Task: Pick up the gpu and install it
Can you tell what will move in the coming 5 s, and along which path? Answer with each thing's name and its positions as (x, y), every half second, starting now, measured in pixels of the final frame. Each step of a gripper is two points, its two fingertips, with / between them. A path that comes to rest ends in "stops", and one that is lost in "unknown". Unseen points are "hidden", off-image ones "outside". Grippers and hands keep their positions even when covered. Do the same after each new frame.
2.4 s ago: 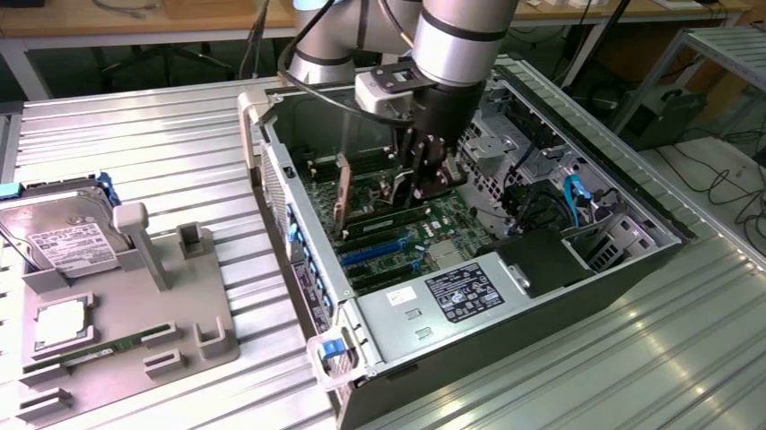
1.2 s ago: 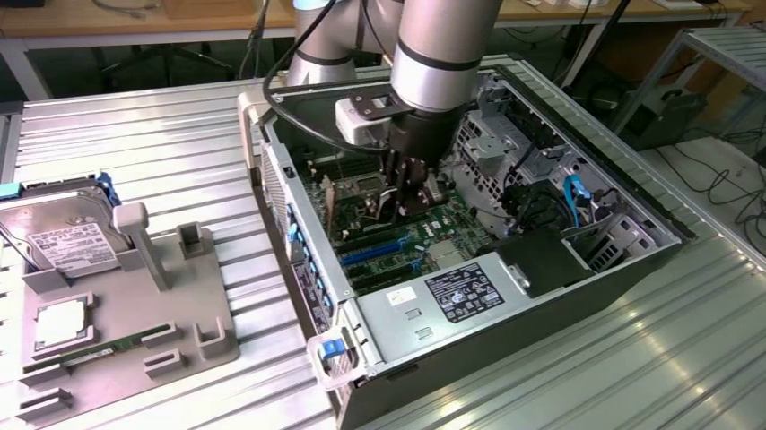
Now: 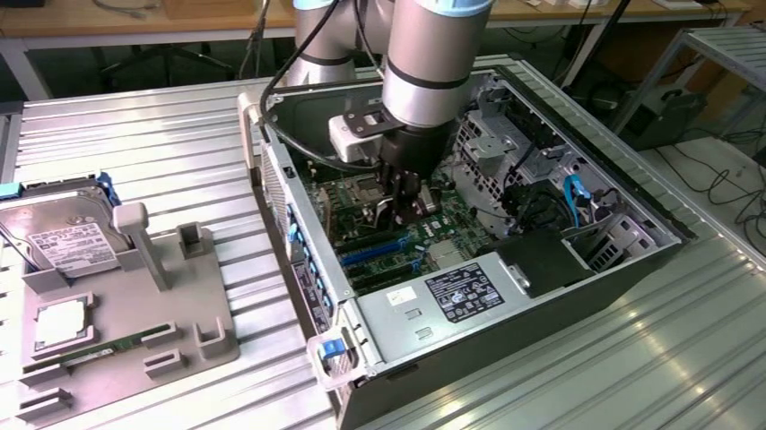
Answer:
graphics card with metal bracket: (378, 216) (376, 219) (376, 223) (374, 225) (373, 227) (373, 228) (372, 229) (371, 231) (370, 233) stops
gripper: (391, 217)/(397, 227) (389, 221)/(395, 231) (388, 222)/(394, 233) (386, 224)/(392, 234) (386, 227)/(392, 237) (386, 228)/(392, 238) (385, 228)/(391, 239) (384, 230)/(390, 240) (383, 231)/(389, 242) stops

